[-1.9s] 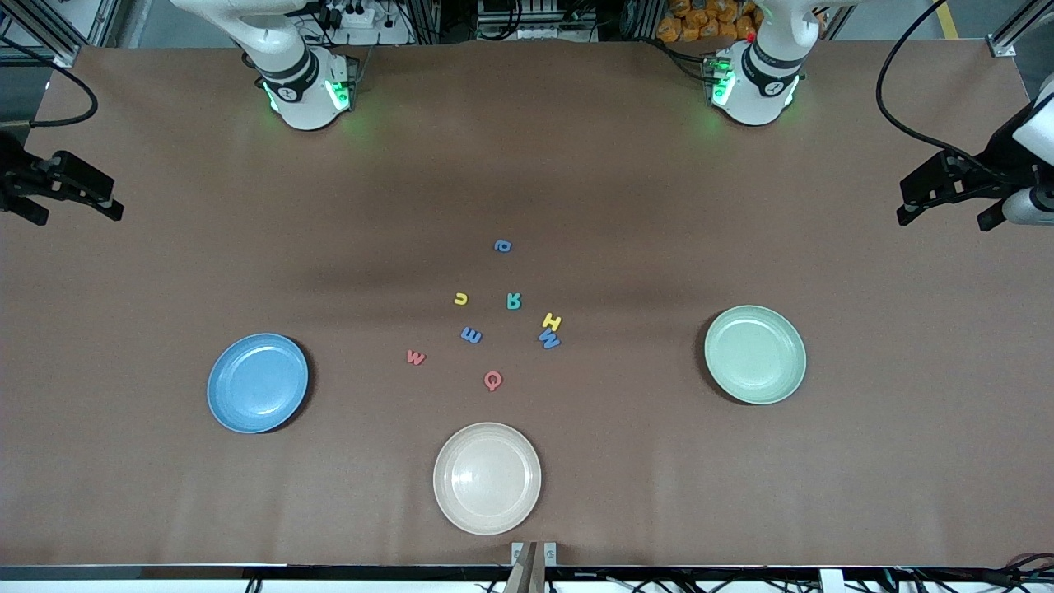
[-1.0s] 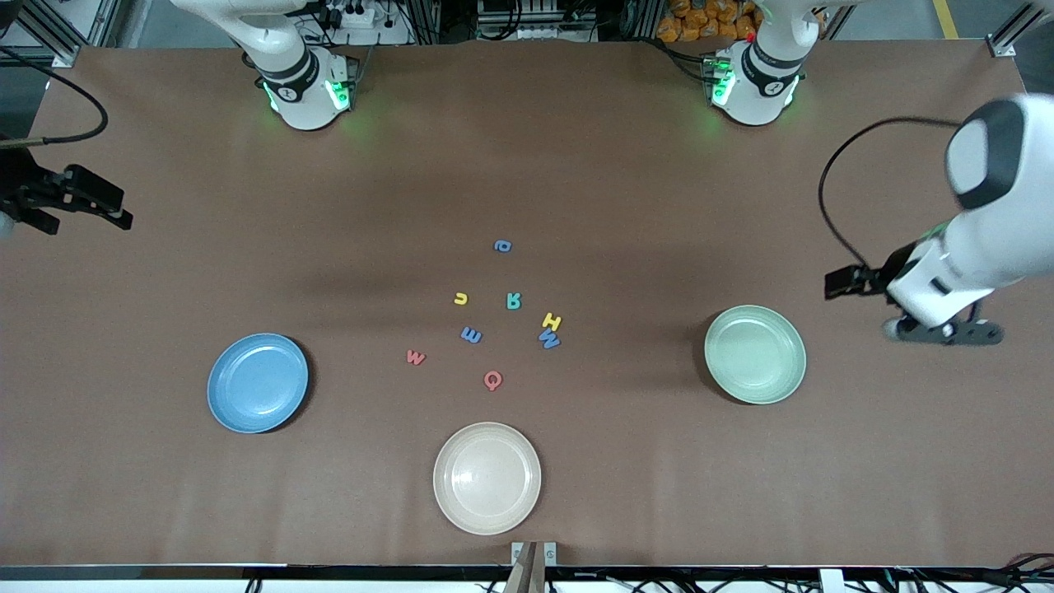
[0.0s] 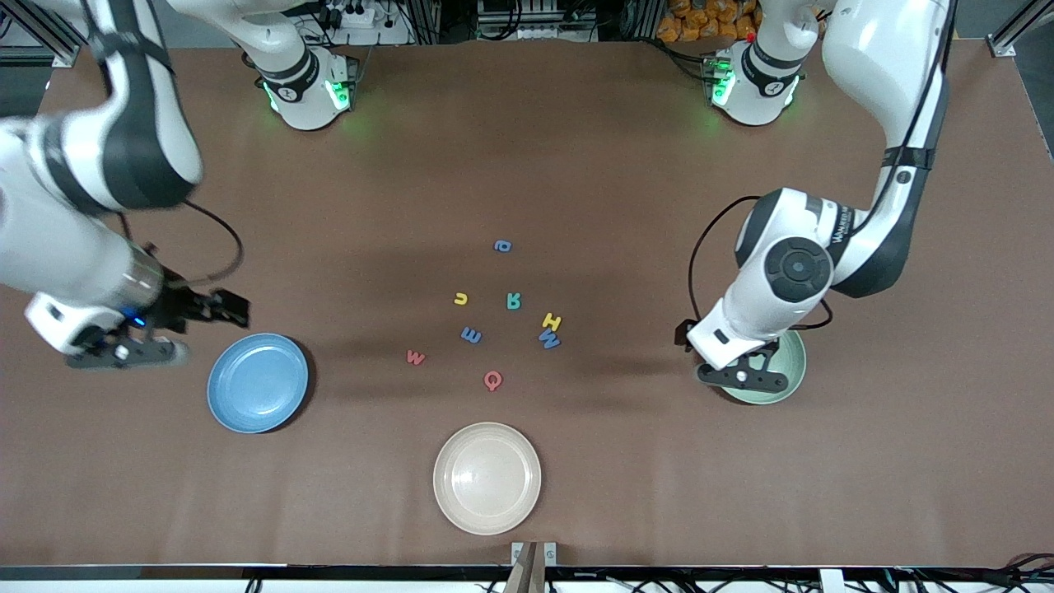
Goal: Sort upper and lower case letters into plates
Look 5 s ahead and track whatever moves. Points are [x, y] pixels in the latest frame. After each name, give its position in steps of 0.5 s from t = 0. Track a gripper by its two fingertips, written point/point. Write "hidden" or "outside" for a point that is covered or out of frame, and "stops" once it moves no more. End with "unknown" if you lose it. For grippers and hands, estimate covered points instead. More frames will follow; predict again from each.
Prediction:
robot's left gripper: [690, 348]/[742, 354] [621, 357]/[671, 369] [576, 345]/[623, 354] [569, 344]/[615, 355] [547, 339]/[592, 350] [527, 329]/[568, 345] [529, 327]/[568, 342] [531, 323]/[563, 333] [534, 319]/[560, 326] [534, 310]/[559, 317] [541, 315]/[565, 323]
robot's right gripper: [182, 325]/[240, 320] [301, 358]/[350, 365] [347, 363]/[390, 375] [386, 359]/[426, 373] [386, 355]/[425, 370] [386, 352]/[424, 367] [390, 351]/[428, 366] [397, 351]/[435, 366] [409, 358]/[426, 364] [407, 361]/[422, 366] [309, 388]/[327, 391]

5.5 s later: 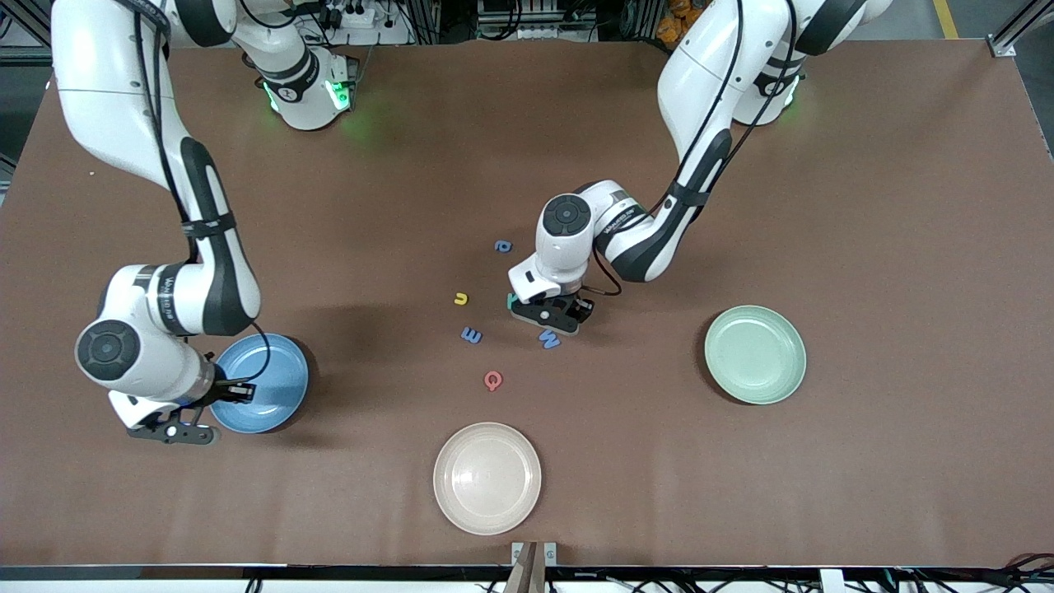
robot's left gripper: [542, 314]/[566, 322] [543, 315]/[565, 323] [541, 319]/[562, 326] [544, 321]/[558, 325] [570, 306]/[585, 308] [654, 328]/[670, 332] [733, 349]/[749, 354] [726, 348]/[759, 358] [720, 355]/[766, 369] [669, 364]/[715, 384] [601, 366]/[645, 389]
robot's right gripper: [227, 396]/[246, 398] [214, 394]/[262, 398] [262, 389]/[309, 391] [283, 381]/[330, 381] [359, 344]/[404, 347] [422, 308]/[464, 317] [435, 298]/[475, 307] [432, 295]/[471, 304] [434, 295]/[473, 304] [439, 295]/[476, 304] [455, 300]/[467, 302]

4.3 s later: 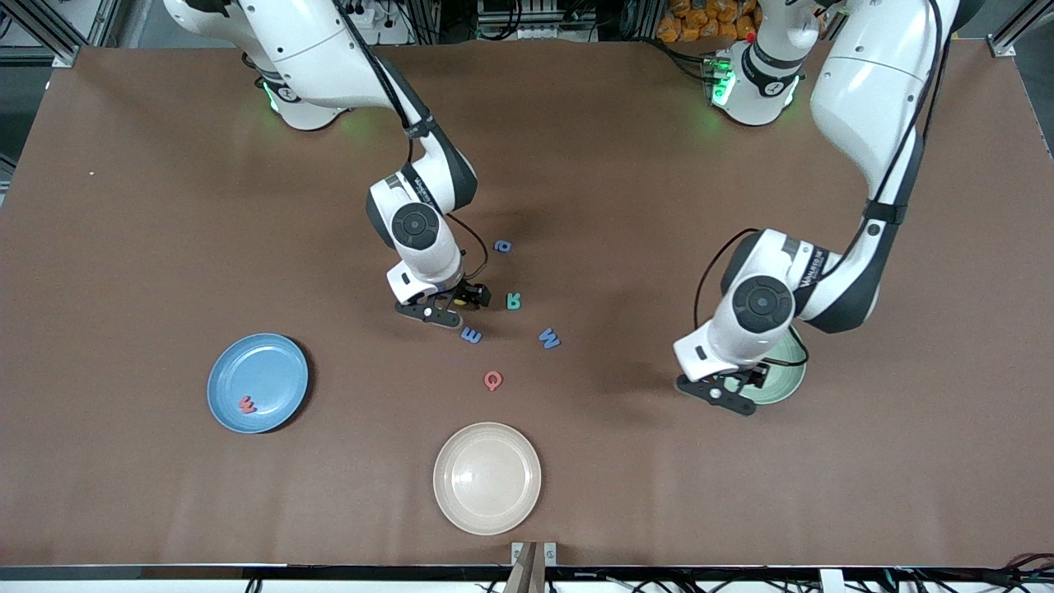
yellow letter u: [461, 298] [460, 301] [459, 303] hidden hidden hidden [267, 376] stops
robot's left gripper: [691, 364]/[738, 382] [628, 367]/[673, 389] [559, 361]/[602, 386] [542, 347]/[581, 373] [535, 340]/[573, 364] [538, 342]/[572, 364] [534, 340]/[567, 360] [535, 341]/[567, 360] [532, 337]/[564, 355] [531, 329]/[561, 345] [532, 328]/[551, 339]
robot's right gripper: [437, 295]/[476, 304] [452, 299]/[470, 303] [454, 305]/[465, 307] [346, 358]/[359, 360] [241, 375]/[255, 376] [239, 374]/[276, 375] [250, 371]/[295, 370] [264, 358]/[308, 356] [268, 357]/[312, 354] [274, 339]/[319, 335] [297, 320]/[342, 313]

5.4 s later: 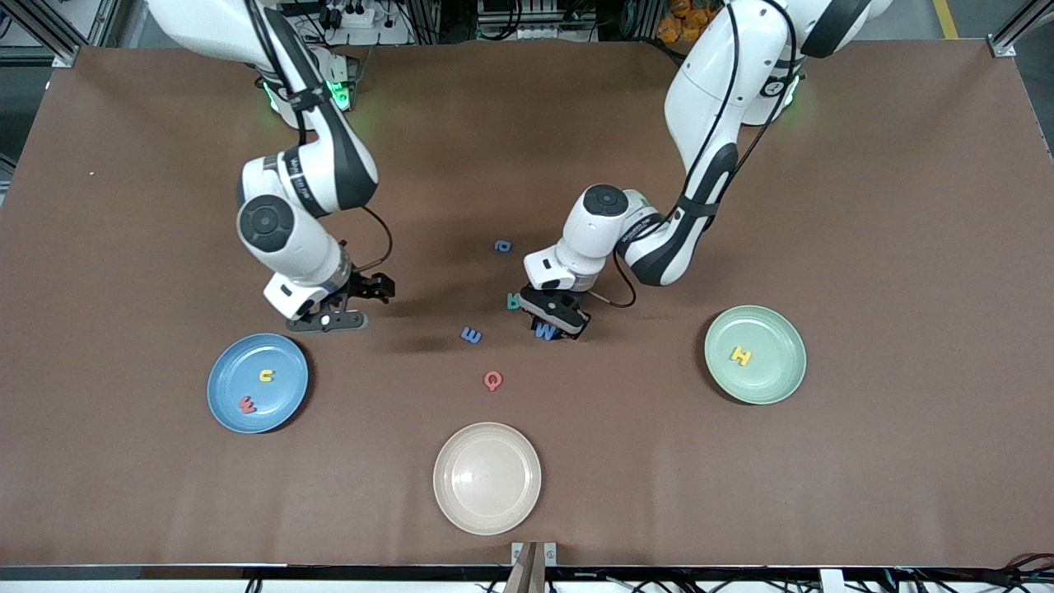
blue letter W: [547, 331] [586, 331] hidden hidden hidden hidden [749, 331] stops
blue letter g: [502, 245] [502, 245] hidden hidden hidden hidden hidden hidden hidden hidden [268, 404]
robot's left gripper: [533, 328]/[551, 338] [579, 325]/[597, 333] [649, 326]/[667, 336] [728, 316]/[746, 326] [716, 303]/[755, 324] [680, 311]/[724, 326] [646, 329]/[691, 337] [624, 350]/[669, 353] [608, 367]/[654, 370] [569, 371]/[615, 383] [517, 362]/[561, 380]
robot's right gripper: [336, 303]/[382, 299] [380, 285]/[426, 285] [454, 258]/[496, 261] [478, 243]/[518, 246] [481, 241]/[519, 246] [483, 242]/[521, 249] [500, 248]/[516, 250] [486, 274]/[501, 277] [363, 346]/[380, 349] [254, 378]/[272, 380] [244, 384]/[285, 388]

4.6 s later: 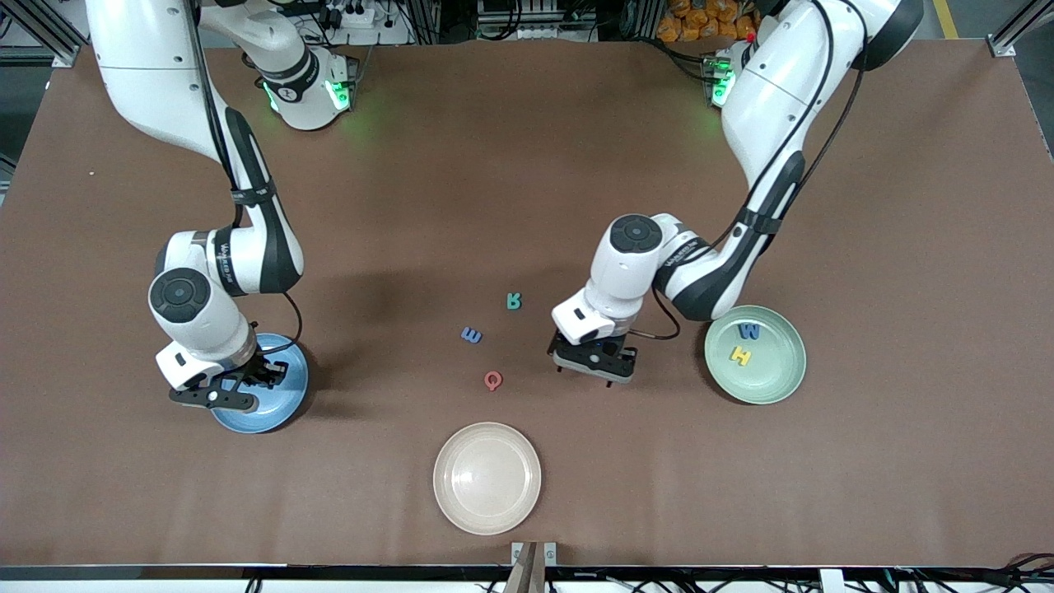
robot's left gripper: [559, 369]/[604, 383] [510, 366]/[553, 385] [484, 374]/[526, 397] [480, 376]/[518, 398] [479, 375]/[513, 395] [483, 382]/[507, 396] [486, 386]/[505, 396] [488, 388]/[502, 395] [495, 396]/[510, 402] [516, 403]/[532, 407] [607, 409]/[623, 414]
robot's right gripper: [250, 383]/[269, 385] [240, 383]/[287, 388] [229, 382]/[277, 388] [223, 372]/[269, 380] [231, 370]/[278, 377] [231, 370]/[277, 377] [230, 370]/[276, 377] [229, 372]/[275, 378] [257, 375]/[303, 379] [362, 366]/[408, 358] [397, 358]/[437, 336]

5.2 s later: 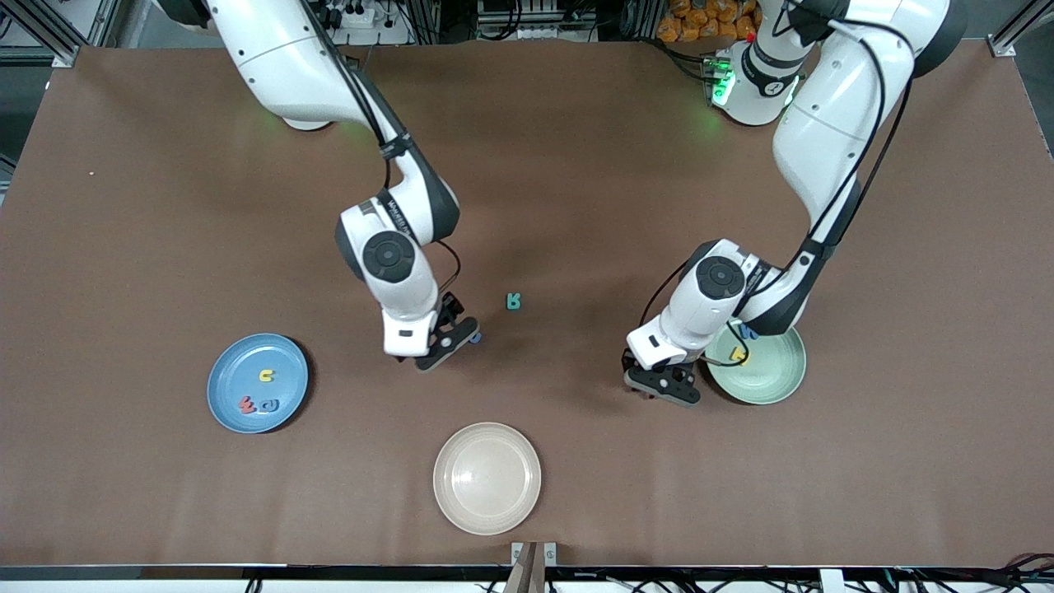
robot's left gripper: [633, 392]/[648, 397] [671, 357]/[686, 363] [699, 341]/[714, 348] [734, 342]/[749, 350] [729, 338]/[747, 348] [714, 331]/[755, 350] [624, 324]/[669, 330] [611, 342]/[656, 341] [633, 357]/[679, 357] [629, 355]/[674, 356] [611, 347]/[641, 350]
robot's right gripper: [412, 354]/[448, 326] [452, 349]/[475, 313] [457, 364]/[477, 327] [464, 360]/[483, 323] [461, 355]/[479, 318] [457, 358]/[475, 320] [459, 361]/[476, 323] [456, 364]/[473, 326] [456, 364]/[474, 326] [463, 357]/[472, 337] [458, 358]/[463, 347]

